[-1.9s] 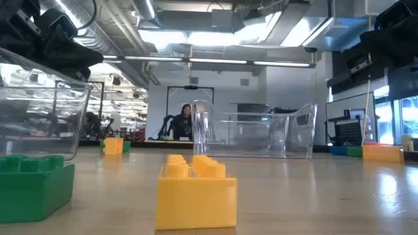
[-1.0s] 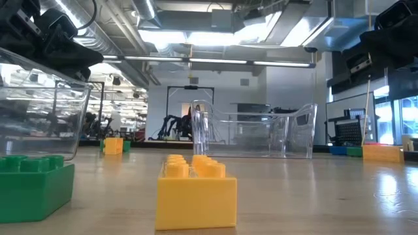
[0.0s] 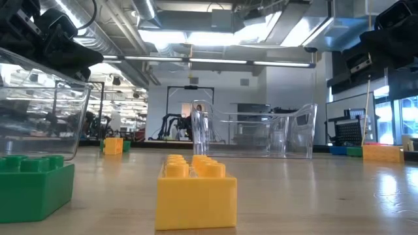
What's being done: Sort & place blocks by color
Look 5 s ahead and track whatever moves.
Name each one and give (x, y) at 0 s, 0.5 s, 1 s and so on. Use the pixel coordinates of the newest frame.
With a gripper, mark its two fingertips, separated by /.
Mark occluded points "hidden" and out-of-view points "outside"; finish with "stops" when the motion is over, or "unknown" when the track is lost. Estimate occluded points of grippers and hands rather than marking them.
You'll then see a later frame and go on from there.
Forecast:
robot's left gripper: (102, 60)/(101, 59) (102, 60)/(101, 59) (102, 60)/(101, 59) (102, 60)/(101, 59) (102, 60)/(101, 59) (114, 29)/(113, 26) (123, 39)/(128, 29) (112, 77)/(117, 71) (116, 107)/(118, 106) (124, 123)/(123, 124) (120, 137)/(118, 140)

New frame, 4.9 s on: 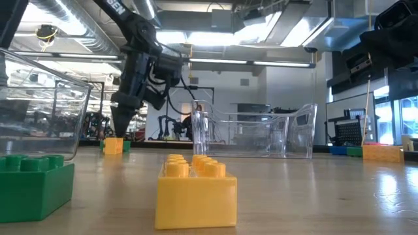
green toy block: (115, 146) (115, 146) (115, 146) (115, 146) (115, 146) (115, 146) (142, 100) (155, 60) (163, 26) (168, 5) (168, 4)
robot's left gripper: (121, 135)/(119, 137) (122, 140)/(120, 143) (130, 141)/(130, 144) (116, 143)/(113, 146) (108, 150)/(105, 153) (108, 150)/(107, 152) (135, 107)/(137, 108) (160, 43)/(164, 38) (174, 11)/outside (174, 6)/outside (175, 5)/outside
robot's right gripper: (363, 38)/(361, 39) (363, 38)/(361, 39) (363, 38)/(361, 39) (363, 38)/(361, 39) (363, 38)/(361, 39) (363, 38)/(361, 39) (363, 38)/(361, 39) (363, 38)/(361, 39) (363, 38)/(361, 39) (363, 38)/(361, 39) (329, 22)/(328, 23)

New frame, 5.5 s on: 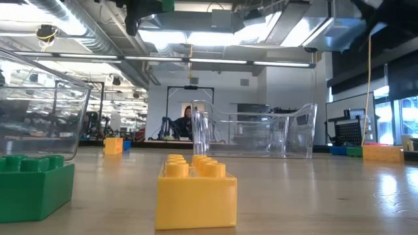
robot's left gripper: (175, 5)/outside (175, 3)/outside (174, 0)/outside outside outside outside outside (174, 5)/outside outside stops

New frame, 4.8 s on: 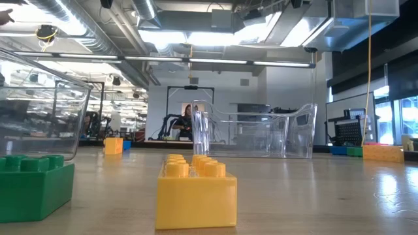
green toy block: hidden (242, 46) (250, 112) (245, 136) (245, 138) (245, 140) (243, 142) (241, 144) stops
robot's right gripper: outside (236, 45)/(241, 51) (239, 113)/(247, 116) (239, 134)/(248, 136) (236, 134)/(247, 137) (236, 134)/(247, 137) (232, 132)/(243, 135) (232, 132)/(242, 135) (226, 129)/(244, 135) (220, 76)/(231, 87) (256, 15)/(260, 42)

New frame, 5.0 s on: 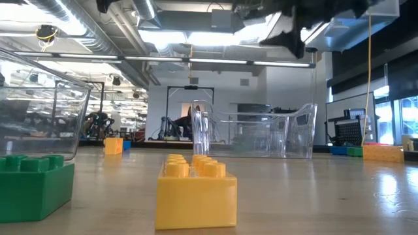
yellow toy block: (383, 154) (383, 154) (383, 154) (383, 154) (383, 154) (383, 154) (374, 142) (302, 51) (278, 23) (266, 57) (252, 101)
robot's right gripper: (256, 15)/(260, 42) outside/(259, 16) outside/(260, 3) (334, 70)/(354, 78) (365, 130)/(388, 129) (371, 153)/(388, 149) (374, 150)/(381, 148) (287, 42)/(292, 47) (273, 17)/(276, 23) (260, 21)/(263, 28) (235, 90)/(242, 93)

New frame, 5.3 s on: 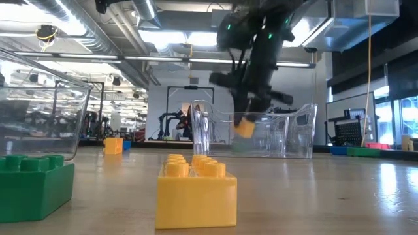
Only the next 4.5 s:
yellow toy block: (244, 128) (244, 142) (244, 147) stops
robot's left gripper: outside outside outside outside outside outside outside (117, 84)/(126, 81) (108, 122)/(113, 124) (111, 133)/(115, 135)
robot's right gripper: (238, 128)/(245, 129) (237, 143)/(250, 145) (227, 119)/(248, 124) (261, 51)/(271, 66) outside outside outside outside outside/(260, 0) outside/(260, 2)

